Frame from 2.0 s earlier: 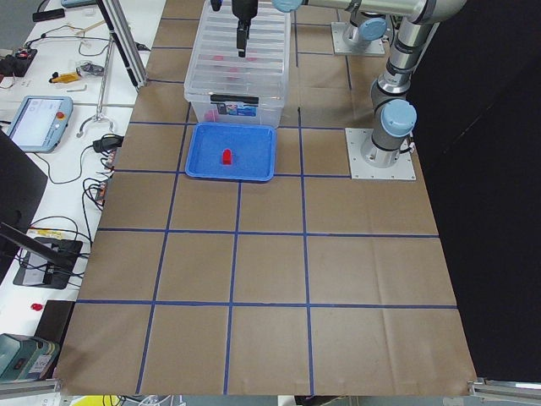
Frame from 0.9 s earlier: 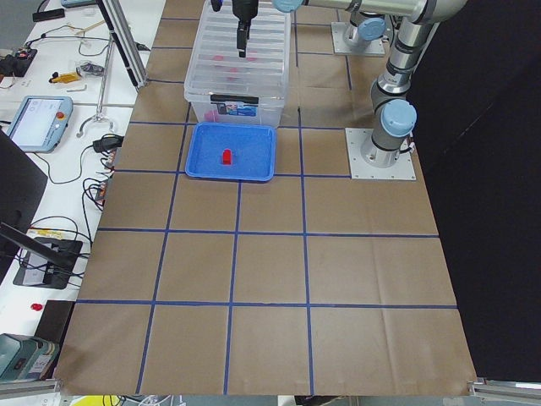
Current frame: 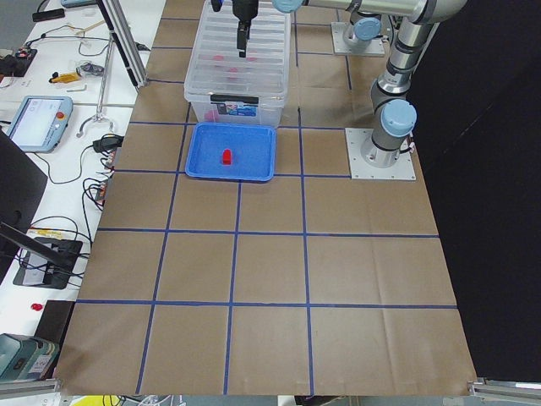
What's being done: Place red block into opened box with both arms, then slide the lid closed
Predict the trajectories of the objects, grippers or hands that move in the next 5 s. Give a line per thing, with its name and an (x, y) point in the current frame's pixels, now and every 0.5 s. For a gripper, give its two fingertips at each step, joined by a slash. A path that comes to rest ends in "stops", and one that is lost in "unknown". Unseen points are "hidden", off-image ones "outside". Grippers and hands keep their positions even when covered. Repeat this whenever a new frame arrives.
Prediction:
clear ribbed box lid: (241, 48) (241, 47) (241, 47) (241, 42) (242, 38) (243, 30) (244, 22) (245, 16) (246, 11) stops
robot's left gripper: (243, 57)/(247, 40) (243, 57)/(247, 40) (242, 57)/(246, 40) (243, 57)/(246, 40) (241, 58)/(249, 42) (237, 58)/(252, 46) (236, 58)/(257, 50) (239, 66)/(263, 61) (245, 75)/(270, 72) (242, 92)/(267, 89) (231, 114)/(255, 113)
robot's right gripper: outside outside (259, 5)/outside (261, 6)/outside (260, 0)/outside outside outside outside outside outside outside

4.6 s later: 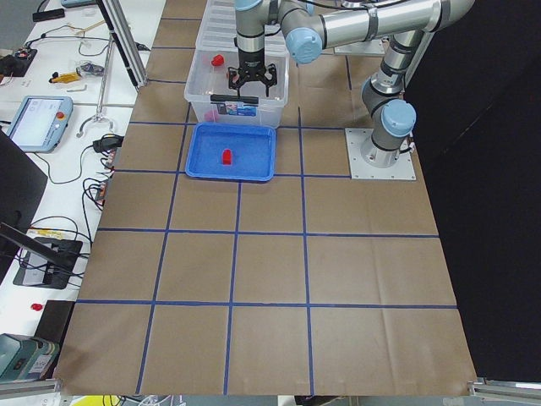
red block: (227, 156) (227, 156) (227, 156) (227, 156) (226, 155) (225, 152) (225, 139) (227, 115) (228, 91) (229, 78) hidden
robot's left gripper: (240, 97)/(266, 95) (227, 118)/(252, 118) (218, 137)/(241, 138) (217, 147)/(239, 148) (218, 155)/(237, 156) (223, 156)/(231, 156) (224, 140)/(233, 140) (228, 110)/(238, 110) (226, 89)/(236, 89) (230, 81)/(238, 81) (239, 94)/(246, 94)

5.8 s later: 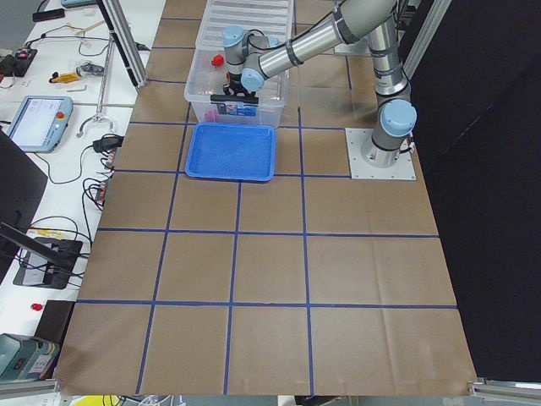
clear ribbed box lid: (246, 10) (246, 10) (246, 10) (246, 10) (246, 10) (246, 10) (246, 12) (245, 14) (245, 18) (244, 24) (243, 29)
robot's left gripper: (239, 104)/(249, 104) (231, 94)/(251, 93) (233, 70)/(256, 68) (230, 49)/(254, 45) (231, 50)/(251, 41) (240, 52)/(253, 38) (245, 55)/(250, 39) stops

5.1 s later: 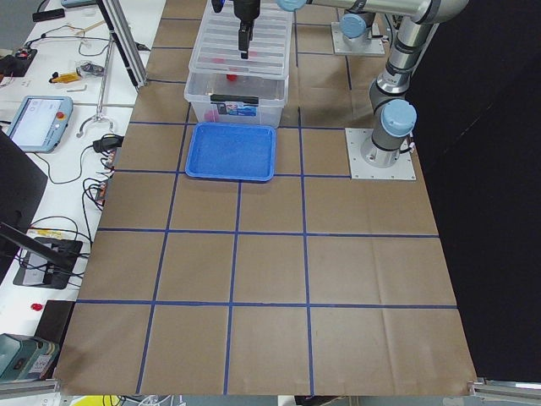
clear ribbed box lid: (243, 30) (242, 37) (241, 42) (241, 46) (241, 49) stops
robot's right gripper: outside outside (263, 1)/outside (263, 6)/outside (263, 8)/outside outside outside outside outside stops

